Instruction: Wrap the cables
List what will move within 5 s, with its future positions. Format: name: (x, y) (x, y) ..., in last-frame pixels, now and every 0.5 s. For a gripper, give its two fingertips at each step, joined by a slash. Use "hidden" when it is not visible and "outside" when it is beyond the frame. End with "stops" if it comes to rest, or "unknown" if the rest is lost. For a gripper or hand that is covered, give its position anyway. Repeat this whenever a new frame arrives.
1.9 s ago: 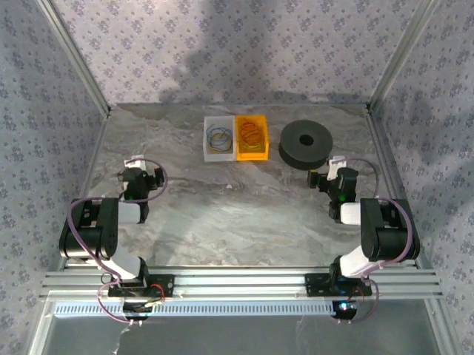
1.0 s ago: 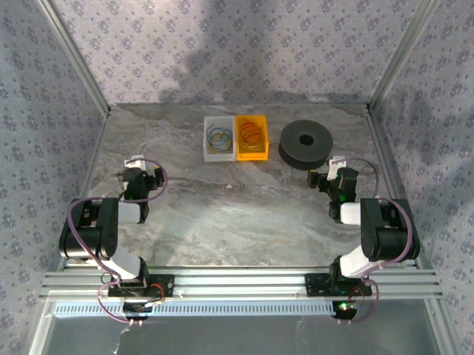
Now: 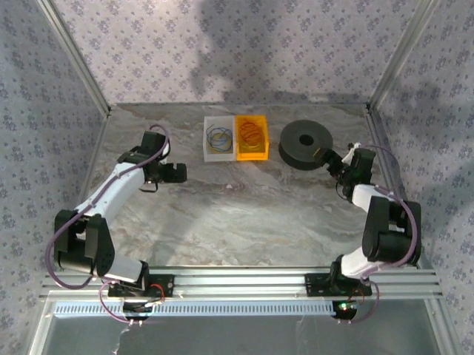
dark grey spool: (306, 144) (306, 144) (306, 143) (318, 145) (289, 174) (259, 191) (245, 194) (244, 196) (243, 199) stops
robot's left gripper: (154, 177)/(180, 175) (154, 183)/(180, 181) (154, 183)/(181, 181) (154, 182)/(180, 180) (155, 181)/(181, 180) (156, 182)/(183, 181) (156, 182)/(183, 182) (156, 182)/(183, 181) (155, 183)/(182, 183) stops
robot's right gripper: (318, 152)/(333, 165) (317, 144)/(325, 156) (318, 142)/(321, 146) (328, 139)/(328, 140) (313, 159)/(313, 159) (261, 185)/(262, 186) (256, 184)/(257, 185) (256, 194)/(265, 197) (258, 178)/(279, 177) (245, 134)/(265, 127) (238, 123)/(252, 117)

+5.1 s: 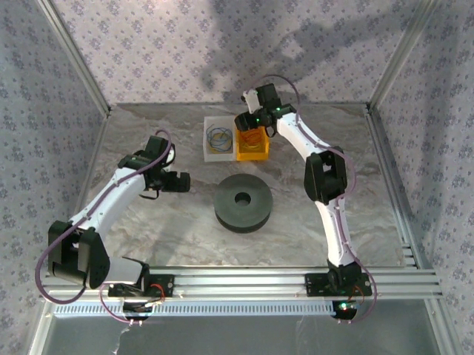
red cable: (251, 134) (251, 134) (250, 135) (251, 131) (252, 141) (244, 145) (237, 148) (235, 147) (233, 149) (233, 153) (240, 152)
robot's left gripper: (157, 185)/(184, 185) (157, 185)/(184, 186) (157, 183)/(184, 184) (158, 182)/(185, 183) (182, 172)/(205, 171) (211, 166)/(226, 164) (217, 159)/(227, 157) (219, 157)/(226, 155) (220, 156)/(227, 154) (222, 156)/(224, 155) (210, 155)/(210, 155)
robot's right gripper: (238, 123)/(251, 118) (244, 124)/(250, 121) (247, 121)/(248, 121) (256, 108)/(256, 108) (259, 123)/(260, 123) (249, 129)/(250, 129) (248, 129)/(248, 129) (244, 129)/(244, 129) (238, 132)/(238, 132) (235, 134)/(235, 134) (251, 135)/(252, 135)

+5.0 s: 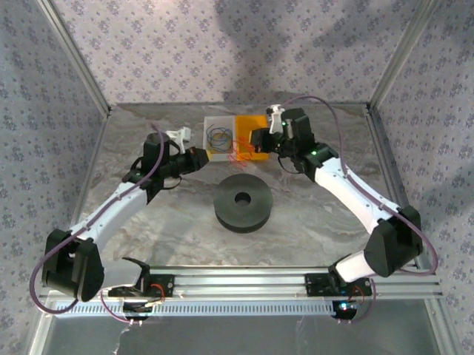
red cable: (240, 152) (277, 149) (263, 152) (253, 152) (250, 151) (249, 151) (247, 149) stops
robot's left gripper: (210, 155)/(210, 155) (192, 157)/(192, 157) (214, 163)/(225, 163) (232, 167)/(245, 168) (236, 162)/(246, 163) (238, 162)/(245, 162) (237, 163)/(242, 164) (237, 164)/(239, 164) stops
robot's right gripper: (251, 135)/(251, 135) (290, 133)/(291, 133) (280, 137)/(280, 137) (267, 137)/(267, 137) (260, 140)/(261, 140) (260, 140)/(260, 140) (257, 136)/(258, 136) stops

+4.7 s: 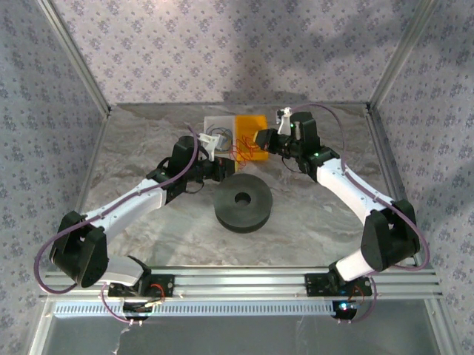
red cable: (243, 149) (244, 145) (246, 141) (239, 143) (235, 144) (234, 143) (233, 144) (231, 151) (232, 152) (239, 146) (238, 146)
robot's left gripper: (237, 165)/(237, 165) (233, 164)/(233, 164) (196, 155)/(196, 155) (145, 147)/(145, 147) (115, 141)/(115, 141) (108, 141)/(108, 141) (99, 141)/(99, 141) (85, 142)/(85, 141) (76, 144)/(76, 144) (116, 134)/(117, 134) (132, 133)/(132, 133)
robot's right gripper: (255, 137)/(255, 137) (261, 134)/(261, 134) (297, 129)/(297, 129) (350, 149)/(351, 149) (372, 153)/(373, 153) (376, 138)/(376, 138) (382, 156)/(382, 156) (392, 169)/(392, 170) (399, 176)/(399, 176) (387, 169)/(387, 169) (339, 161)/(343, 171)

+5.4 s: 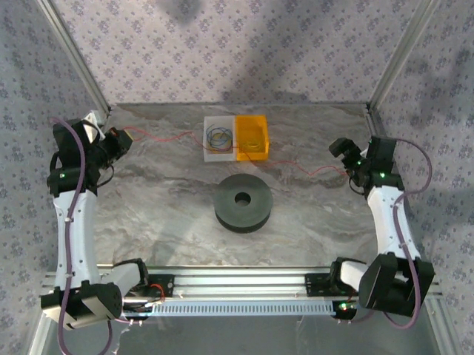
red cable: (234, 149) (234, 151) (236, 146) (236, 147) (236, 149) (235, 152) (231, 163) (232, 167) (235, 169) stops
robot's left gripper: (129, 136)/(129, 136) (124, 134)/(124, 133) (123, 133)/(123, 133) (123, 133)/(123, 133) (124, 132)/(124, 132) (124, 131)/(124, 131) (122, 130)/(122, 130) (124, 143)/(124, 143) (124, 145)/(124, 145) (125, 143)/(126, 143) (125, 142)/(128, 140)
robot's right gripper: (334, 147)/(350, 167) (334, 171)/(356, 188) (317, 160)/(340, 174) (205, 151)/(226, 133) (163, 151)/(173, 125) (162, 141)/(166, 128) (170, 128)/(170, 127) (171, 139)/(174, 125) (169, 145)/(171, 130) (170, 141)/(171, 135) (175, 136)/(175, 135)

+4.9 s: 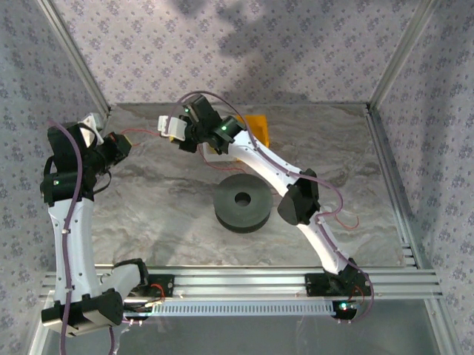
dark grey spool: (243, 203) (243, 203) (243, 203) (242, 202) (238, 200) (233, 198) (189, 195) (162, 188) (163, 183) stops
red cable: (236, 169) (247, 168) (247, 166) (248, 164) (250, 164) (251, 164) (251, 163) (250, 164) (250, 165) (250, 166) (249, 172)
robot's left gripper: (126, 141)/(127, 141) (117, 147)/(133, 138) (181, 196)/(200, 195) (210, 200)/(227, 198) (226, 198)/(236, 195) (233, 188)/(234, 188) (184, 189)/(185, 189) (168, 181)/(169, 181) (168, 174)/(169, 174) (168, 172)/(174, 172) (136, 157)/(150, 156)
robot's right gripper: (173, 137)/(173, 136) (190, 130)/(191, 129) (195, 126)/(196, 125) (197, 125)/(197, 125) (198, 126)/(198, 125) (201, 125)/(201, 124) (200, 122)/(201, 121) (200, 122)/(200, 121) (199, 124)/(200, 123) (199, 124)/(200, 124) (196, 132)/(196, 131)

